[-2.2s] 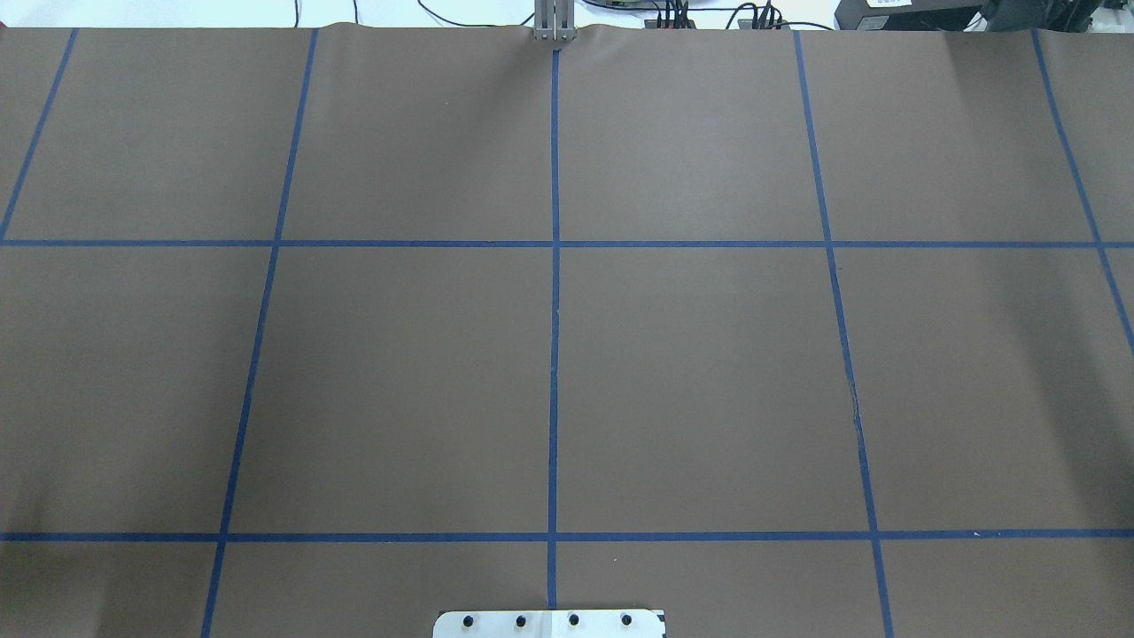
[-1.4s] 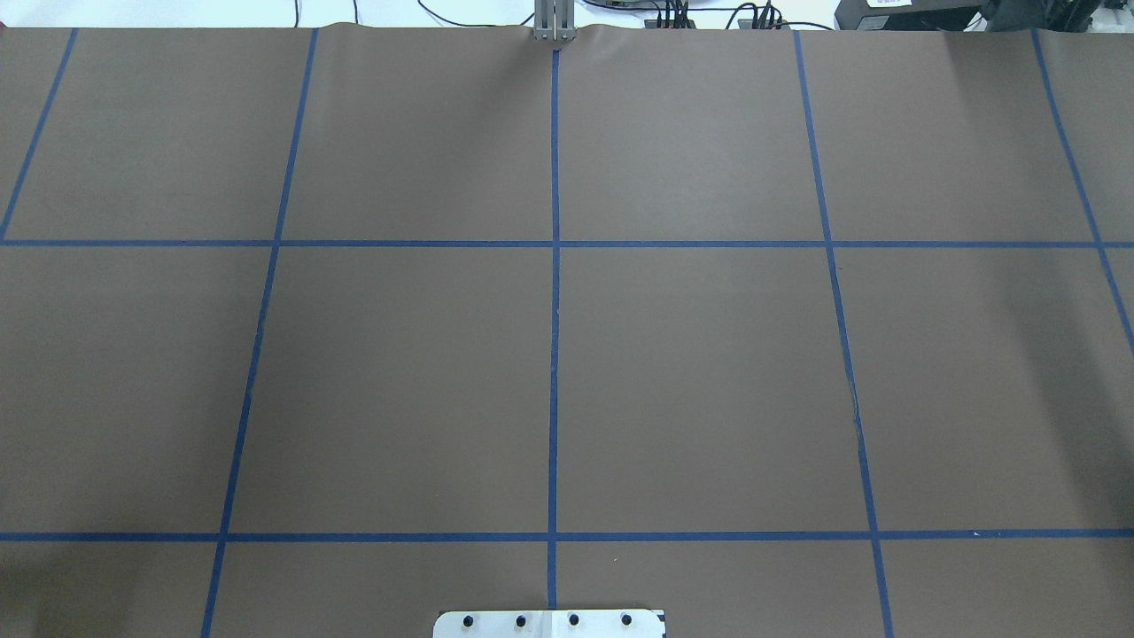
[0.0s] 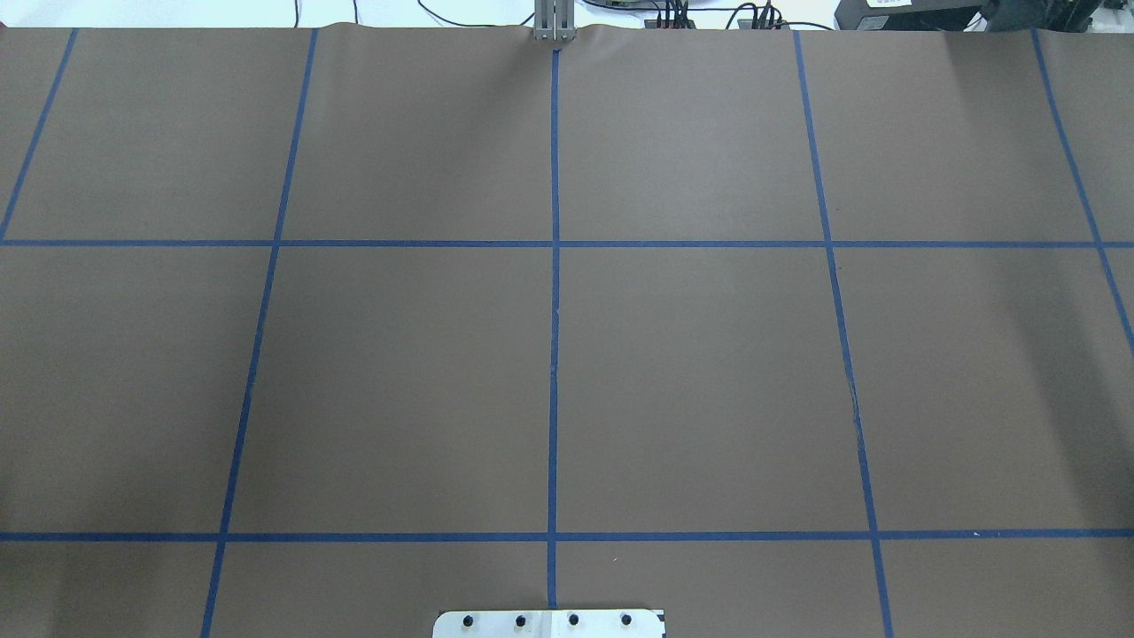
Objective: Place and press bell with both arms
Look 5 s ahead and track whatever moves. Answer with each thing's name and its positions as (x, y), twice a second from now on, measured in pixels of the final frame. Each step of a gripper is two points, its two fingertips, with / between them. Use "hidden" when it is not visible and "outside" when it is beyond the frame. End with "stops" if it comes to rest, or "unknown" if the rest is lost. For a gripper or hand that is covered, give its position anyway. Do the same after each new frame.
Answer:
light blue bell: hidden hidden hidden hidden hidden (376, 207) (413, 211) (479, 219) (545, 226) (558, 236) (558, 244)
robot's left gripper: outside outside outside outside (129, 213)/(189, 200) (307, 187)/(362, 183) (426, 206)/(475, 208) (503, 210)/(548, 214) (534, 212)/(577, 216) (538, 221)/(580, 226) (538, 228)/(579, 234)

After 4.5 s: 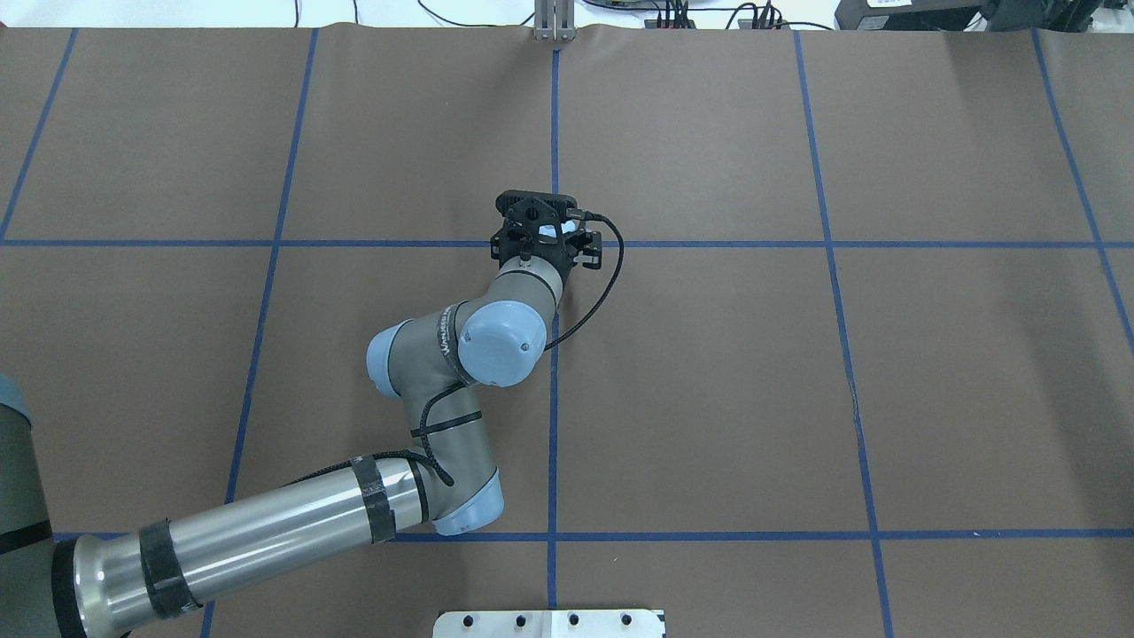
light blue bell: (558, 236) (558, 244) (558, 254) (560, 265) stops
robot's left gripper: (538, 221)/(580, 225) (538, 228)/(579, 233) (537, 233)/(578, 238) (542, 240)/(586, 246) (541, 231)/(602, 240) (532, 162)/(595, 176) (411, 95)/(471, 112) (257, 90)/(315, 114) (95, 115)/(155, 141) outside outside
robot's right gripper: outside outside outside outside outside outside outside (1075, 153)/outside (858, 117)/(929, 117) (690, 127)/(759, 136) (663, 163)/(677, 165)

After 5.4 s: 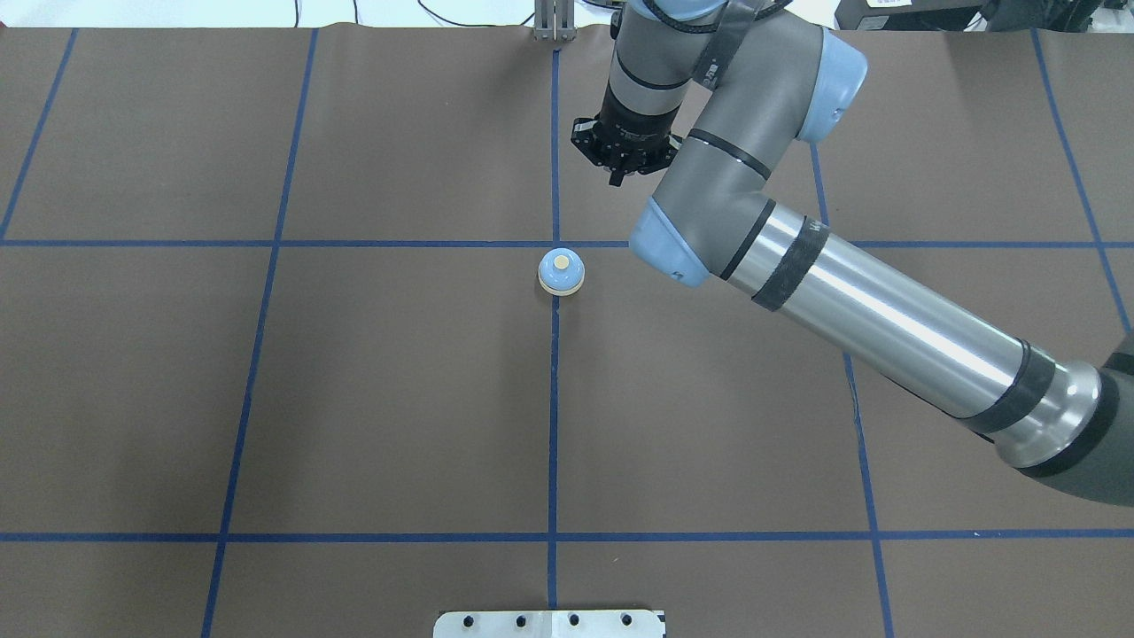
robot's right gripper: (617, 180)/(617, 180) (570, 203)/(570, 203) (561, 234)/(561, 234) (558, 248)/(558, 248) (561, 253)/(561, 253) (563, 261)/(563, 261) (560, 254)/(560, 254) (574, 194)/(601, 199) (730, 184)/(801, 182) (918, 213)/(988, 202) (1124, 252)/outside

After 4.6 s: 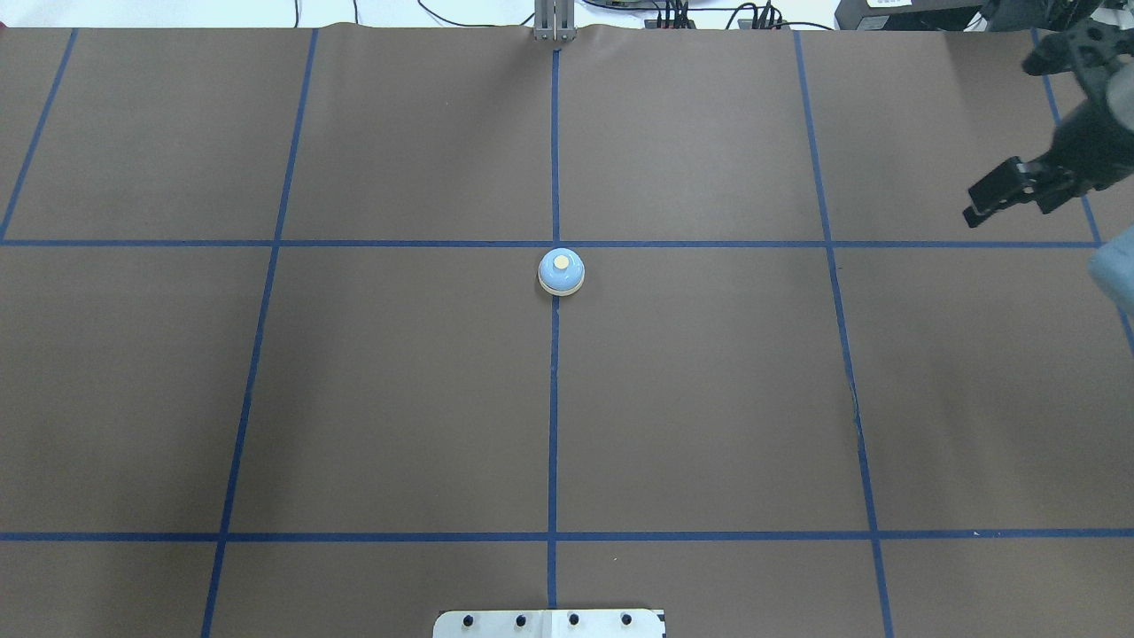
robot's right gripper: (968, 222)/(1036, 209) outside outside outside outside outside outside stops

